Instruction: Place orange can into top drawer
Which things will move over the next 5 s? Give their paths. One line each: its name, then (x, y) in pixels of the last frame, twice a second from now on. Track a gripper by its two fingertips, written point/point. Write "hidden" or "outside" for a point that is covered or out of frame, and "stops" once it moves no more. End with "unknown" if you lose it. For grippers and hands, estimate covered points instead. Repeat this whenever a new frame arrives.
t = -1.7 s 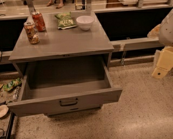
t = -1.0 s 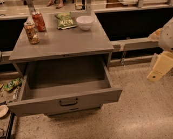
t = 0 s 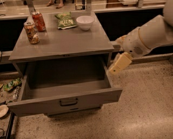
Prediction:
yellow robot gripper: (110, 74)/(116, 41) (94, 73)/(103, 44) (79, 73)/(90, 48) (64, 69)/(75, 46) (52, 65)/(62, 43) (44, 57)/(54, 35) (37, 51)/(49, 30) (28, 43)/(42, 23) (24, 39)/(39, 21) (23, 37)/(37, 22) (24, 35)/(36, 22)

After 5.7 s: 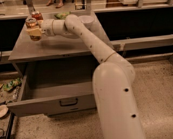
orange can: (34, 29) (37, 35) (42, 44) (44, 54) (46, 65) (47, 71) (48, 74) (49, 78) (50, 82) (51, 85) (53, 86)
yellow robot gripper: (26, 31)/(34, 22) (30, 38)/(38, 27) (35, 48)/(42, 36) (37, 58)/(45, 45) (40, 70)/(47, 56) (41, 76)/(48, 62) (43, 80)/(48, 66) (44, 83)/(48, 69) (46, 88)/(50, 74) (46, 92)/(50, 76) (49, 96)/(50, 72)

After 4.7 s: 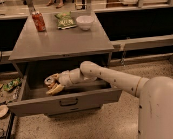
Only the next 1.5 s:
yellow robot gripper: (46, 93)/(50, 77) (50, 96)/(52, 71) (51, 91)/(54, 67) (52, 87)/(55, 65)

